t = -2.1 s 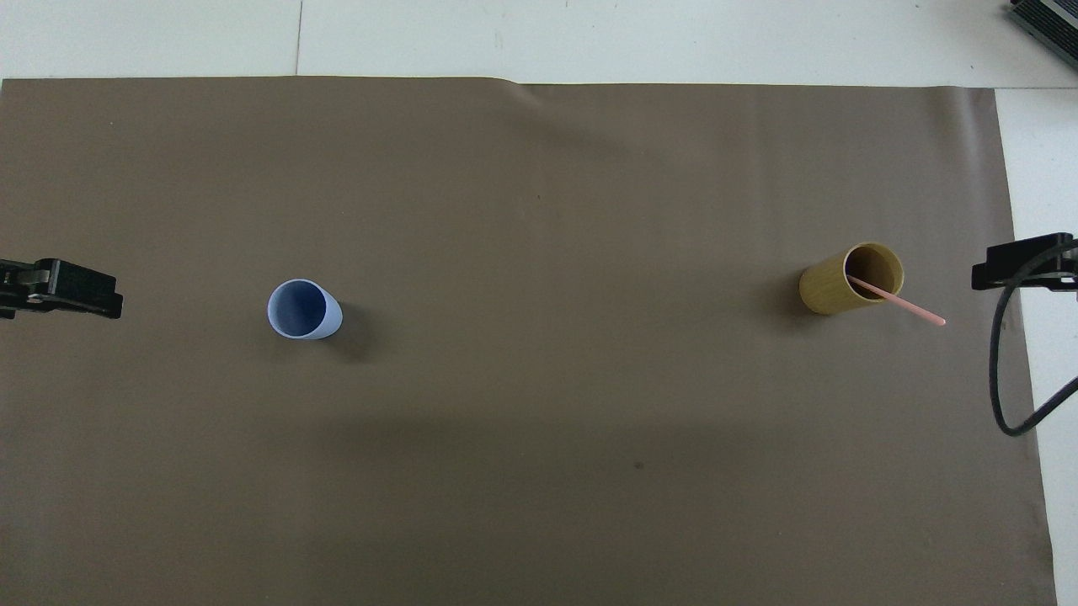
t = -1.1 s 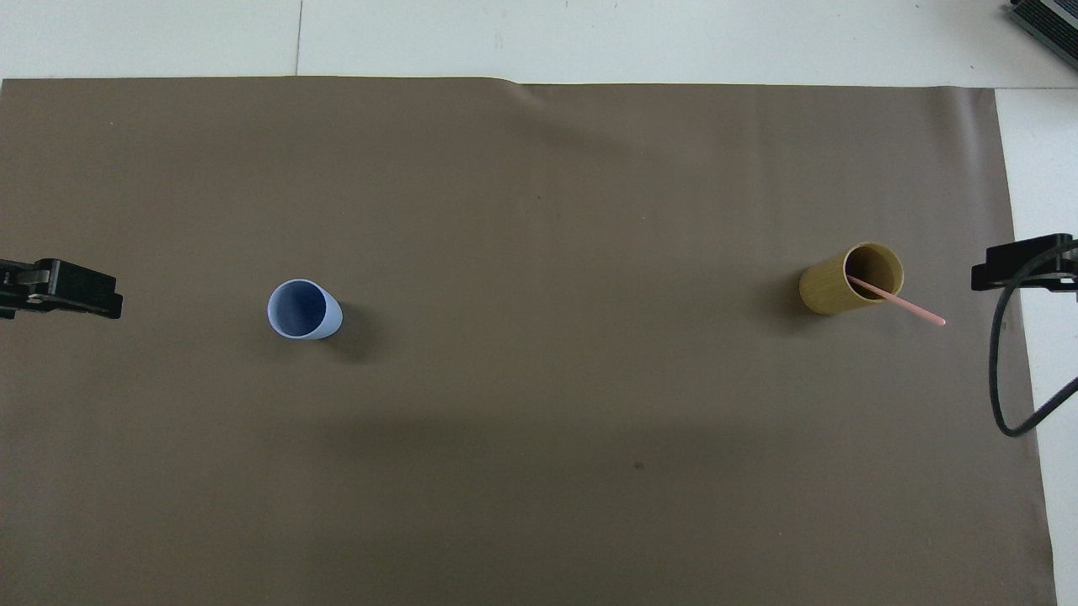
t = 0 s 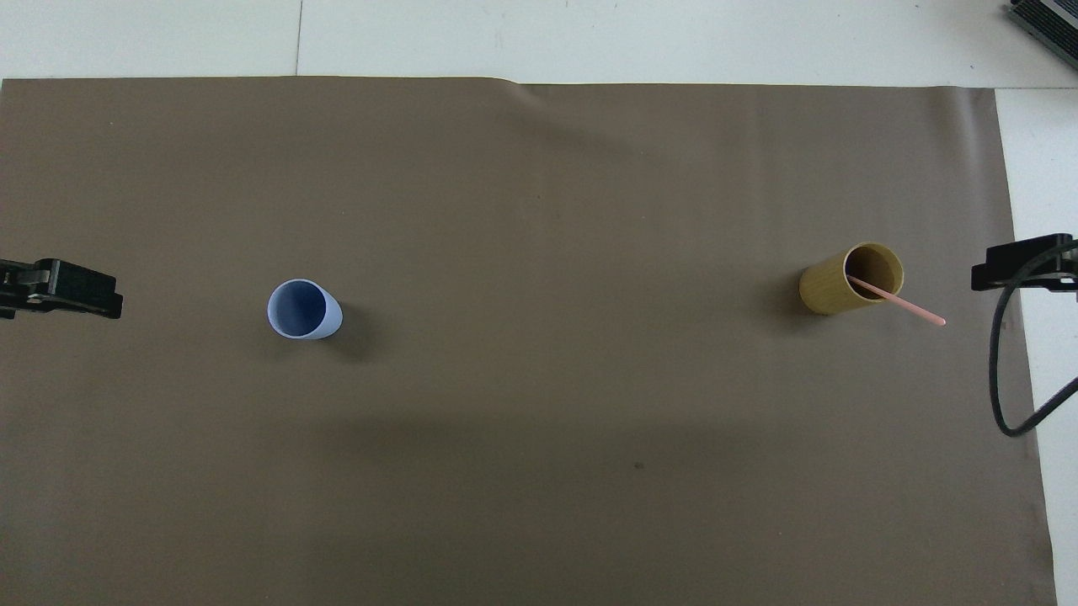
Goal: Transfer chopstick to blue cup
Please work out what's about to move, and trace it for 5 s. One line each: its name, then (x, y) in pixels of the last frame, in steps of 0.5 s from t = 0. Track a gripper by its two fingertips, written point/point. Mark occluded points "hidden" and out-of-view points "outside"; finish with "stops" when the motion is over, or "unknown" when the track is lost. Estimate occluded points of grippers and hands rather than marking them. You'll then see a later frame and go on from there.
robot's left gripper: (108, 305)/(7, 307) (108, 305)/(7, 307) (108, 305)/(7, 307) (108, 305)/(7, 307) (108, 305)/(7, 307) (108, 305)/(7, 307) (108, 306)/(7, 307) (139, 289)/(46, 291) (256, 281)/(184, 283) (299, 306)/(235, 309) (279, 304)/(254, 305)

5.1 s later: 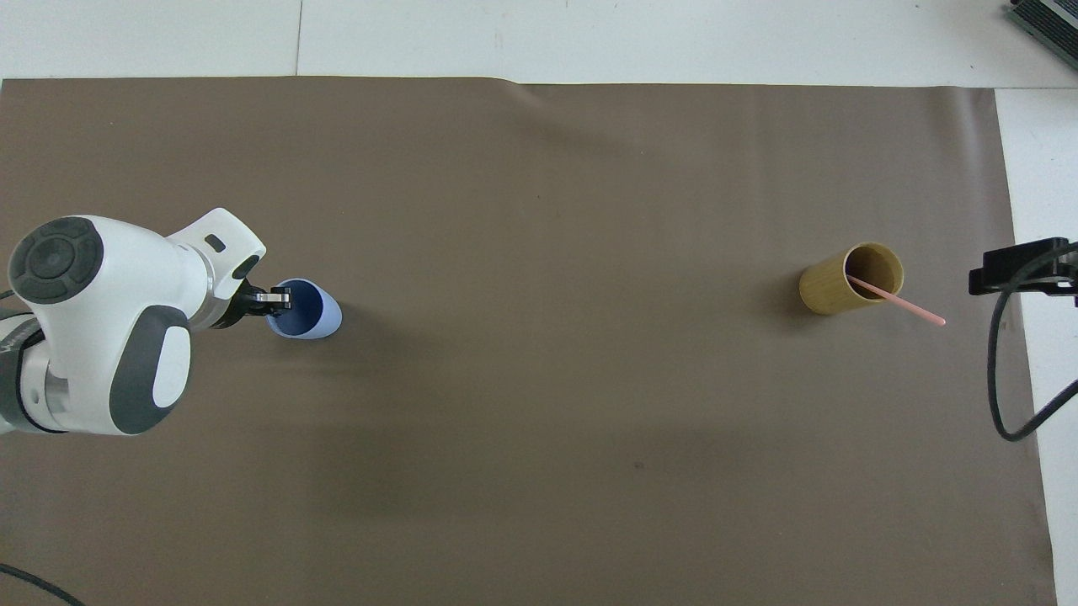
blue cup: (305, 310) (369, 296) (495, 288) (572, 310) (592, 316) stops
pink chopstick: (889, 296) (889, 296) (889, 296) (889, 296) (889, 296) (889, 296) (889, 295) (887, 289) (903, 282) (920, 287) (857, 295)
robot's left gripper: (277, 304)/(259, 305) (287, 268)/(284, 268) (461, 278)/(458, 277) (565, 312)/(562, 311) (567, 309)/(556, 307) (537, 285)/(471, 283) (324, 263)/(245, 262) (195, 290)/(111, 281) (136, 291)/(39, 283) (125, 295)/(26, 286) (126, 295)/(26, 286)
robot's right gripper: (1076, 294)/(978, 283) outside/(979, 283) outside/(982, 276) (1070, 288)/(974, 275) (1018, 282)/(933, 275) (990, 296)/(916, 295) (955, 309)/(889, 311) (920, 311)/(909, 312) (936, 307)/(930, 308) (975, 314)/(969, 315) (908, 324)/(901, 324)

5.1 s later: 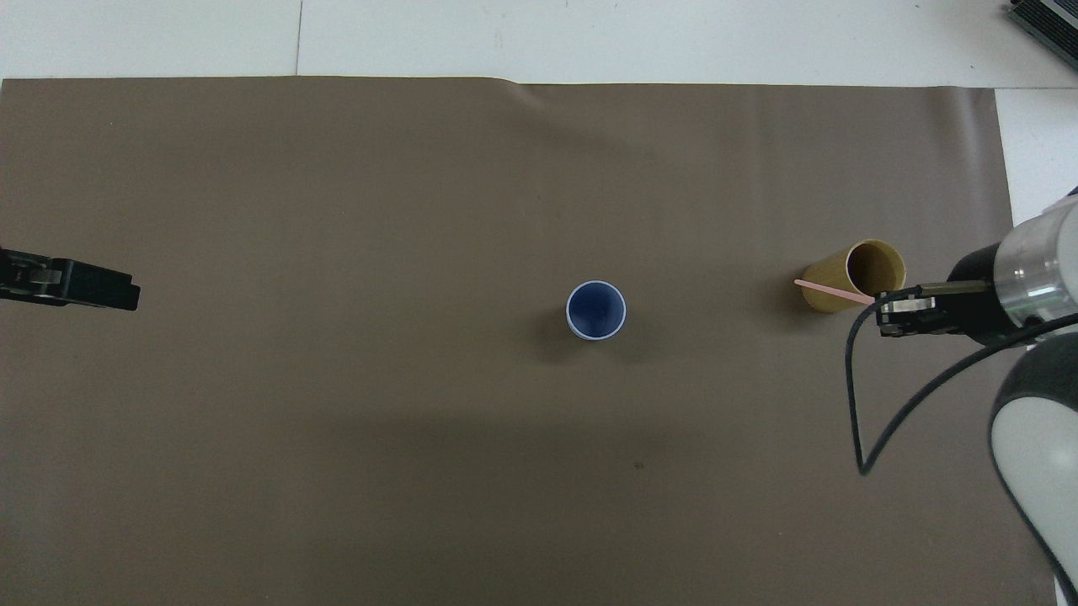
pink chopstick: (847, 296) (697, 295) hidden hidden hidden (601, 339) stops
robot's right gripper: (889, 326)/(882, 326) (720, 328)/(713, 326) (615, 330)/(609, 328) (615, 332)/(610, 330) (621, 337)/(594, 326) (672, 319)/(600, 287) (843, 278)/(760, 255) (877, 276)/(791, 255) (934, 262)/(842, 241) (1018, 309)/(916, 292) (1019, 316)/(916, 300)

